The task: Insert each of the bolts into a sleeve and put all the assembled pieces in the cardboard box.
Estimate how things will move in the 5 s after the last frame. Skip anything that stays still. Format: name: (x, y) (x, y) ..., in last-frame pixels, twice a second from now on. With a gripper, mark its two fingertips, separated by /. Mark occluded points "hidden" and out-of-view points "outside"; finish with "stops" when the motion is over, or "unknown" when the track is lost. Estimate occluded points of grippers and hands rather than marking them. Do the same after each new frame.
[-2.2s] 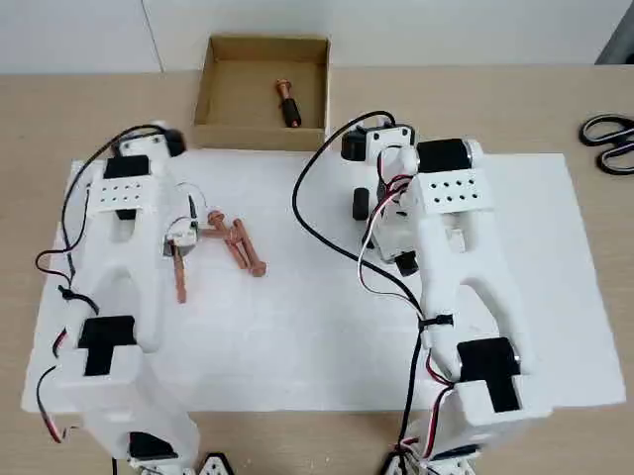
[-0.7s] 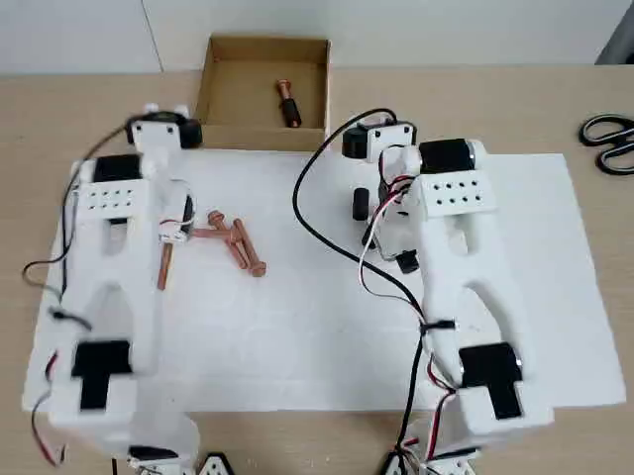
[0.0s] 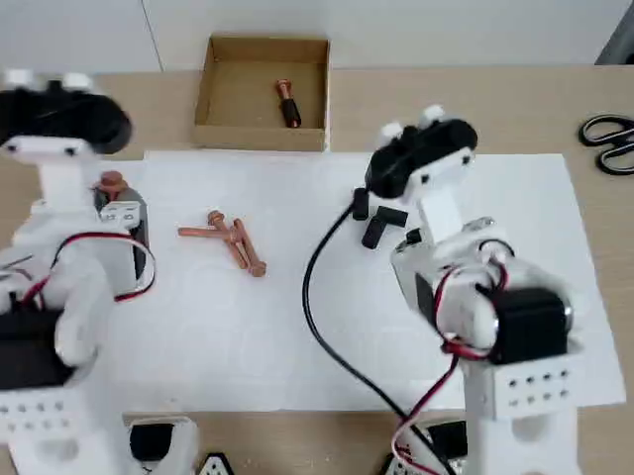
copper bolt: (118, 195) (182, 175) (249, 177) (299, 203) (317, 214) (318, 219) (318, 229) (315, 243) (314, 255) stops
left gripper: (103, 195)/(126, 193) (170, 175)/(191, 170) (239, 177)/(260, 173) (290, 200)/(310, 199) (308, 211)/(329, 211) (309, 216)/(330, 217) (309, 227)/(330, 228) (306, 241)/(327, 243) (305, 254)/(326, 256) stops
right gripper: (405, 244)/(427, 236) (367, 241)/(388, 231) (345, 269)/(365, 258) (325, 281)/(345, 270) (323, 285)/(342, 274) (322, 287)/(342, 276) stops

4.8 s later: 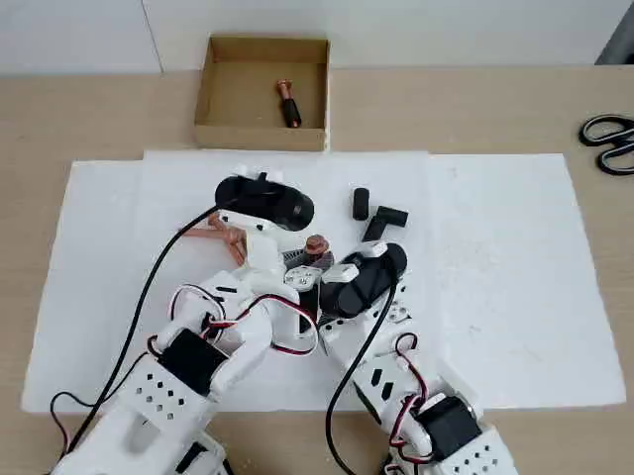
copper bolt: (316, 254) (316, 265) (321, 269) (327, 273) (327, 282) hidden (343, 274) (391, 199) hidden hidden hidden
left gripper: (306, 254)/(328, 256) (306, 264)/(328, 266) (305, 270)/(331, 273) (303, 276)/(335, 280) (297, 278)/(344, 288) (277, 256)/(338, 264) (188, 244)/(254, 247) (149, 252)/(214, 257) (168, 259)/(233, 266) stops
right gripper: (320, 290)/(340, 279) (319, 292)/(339, 281) (320, 291)/(340, 281) (321, 291)/(341, 280) (322, 292)/(342, 281) (322, 292)/(342, 281) (336, 283)/(356, 273) (381, 207)/(403, 198) (334, 69)/(354, 62) (308, 85)/(326, 79) (297, 103)/(314, 98)

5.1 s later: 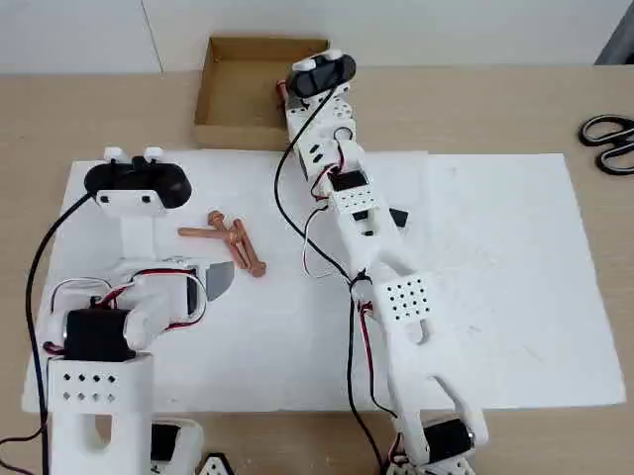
right gripper: (297, 107)/(314, 102) (292, 106)/(322, 99) (299, 54)/(333, 47) (350, 41)/(396, 36) (401, 27)/(459, 25) (415, 108)/(469, 110) (388, 166)/(427, 181) (373, 177)/(411, 191) (359, 188)/(396, 202) (351, 205)/(386, 217) (354, 204)/(387, 220)

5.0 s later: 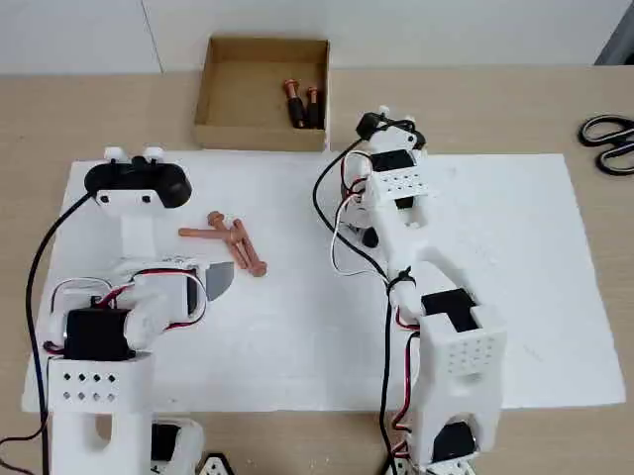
left gripper: (169, 259)/(234, 265) (169, 259)/(234, 265) (169, 259)/(234, 265) (169, 260)/(235, 266) (169, 260)/(235, 266) (169, 260)/(235, 266) (169, 260)/(235, 266) (169, 261)/(234, 268) (157, 259)/(221, 266) (123, 242)/(187, 246) (153, 219)/(205, 226)
right gripper: (354, 204)/(387, 220) (364, 209)/(395, 224) (362, 217)/(394, 227) (362, 221)/(392, 227) (362, 227)/(385, 231) (360, 227)/(379, 229) (357, 217)/(375, 217) (363, 203)/(381, 202) (395, 180)/(414, 177) (399, 185)/(420, 180) (399, 185)/(420, 180)

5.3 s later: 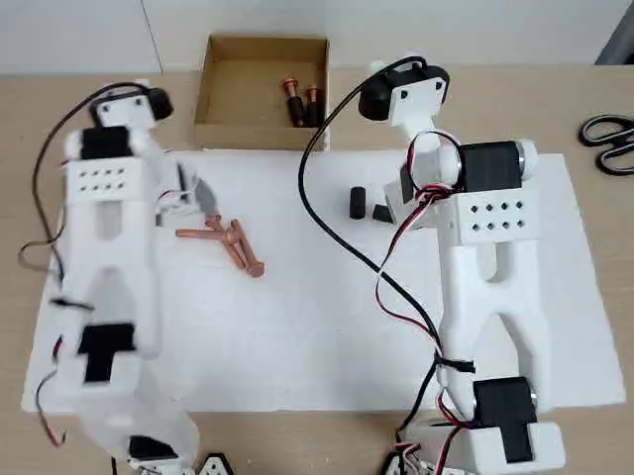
copper bolt: (207, 235) (207, 235) (207, 235) (207, 235) (207, 235) (212, 238) (219, 243) stops
left gripper: (170, 206)/(216, 215) (177, 206)/(221, 211) (165, 196)/(185, 229) (189, 213)/(203, 245) (199, 227)/(213, 260) (206, 232)/(217, 254) (214, 238)/(221, 250) (212, 229)/(222, 246) (208, 229)/(219, 249) (210, 234)/(219, 251) (212, 238)/(219, 250)
right gripper: (399, 185)/(420, 180) (395, 198)/(416, 194) (395, 198)/(416, 194) (395, 198)/(416, 194) (395, 200)/(416, 196) stops

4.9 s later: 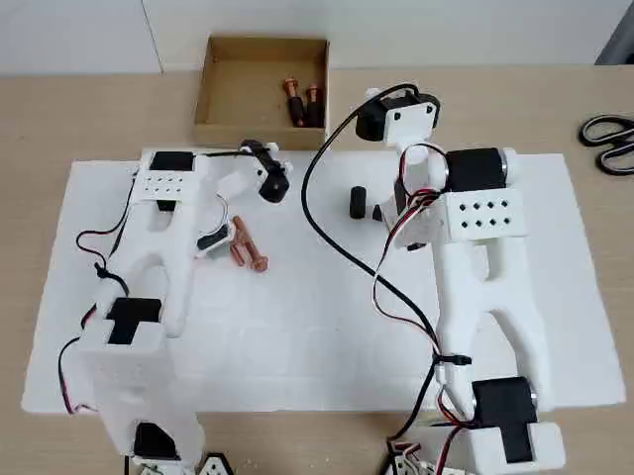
copper bolt: (215, 243) (214, 242) (204, 235) (195, 256) (203, 276) (205, 280) (205, 282) (197, 264) (203, 231) (227, 206) (232, 210)
left gripper: (212, 238)/(219, 250) (212, 237)/(219, 249) (202, 227)/(211, 237) (192, 244)/(205, 249) (199, 264)/(212, 267) (200, 264)/(214, 267) (202, 263)/(216, 266) (193, 243)/(207, 245) (197, 216)/(214, 217) (216, 202)/(237, 201) (220, 207)/(241, 205)
right gripper: (394, 204)/(415, 200) (394, 204)/(415, 200) (394, 204)/(415, 200) (394, 204)/(415, 200) (394, 204)/(415, 200) (394, 204)/(415, 200) (394, 204)/(415, 200) (394, 204)/(415, 200) (403, 215)/(425, 209) (412, 235)/(435, 227) (382, 252)/(403, 243)

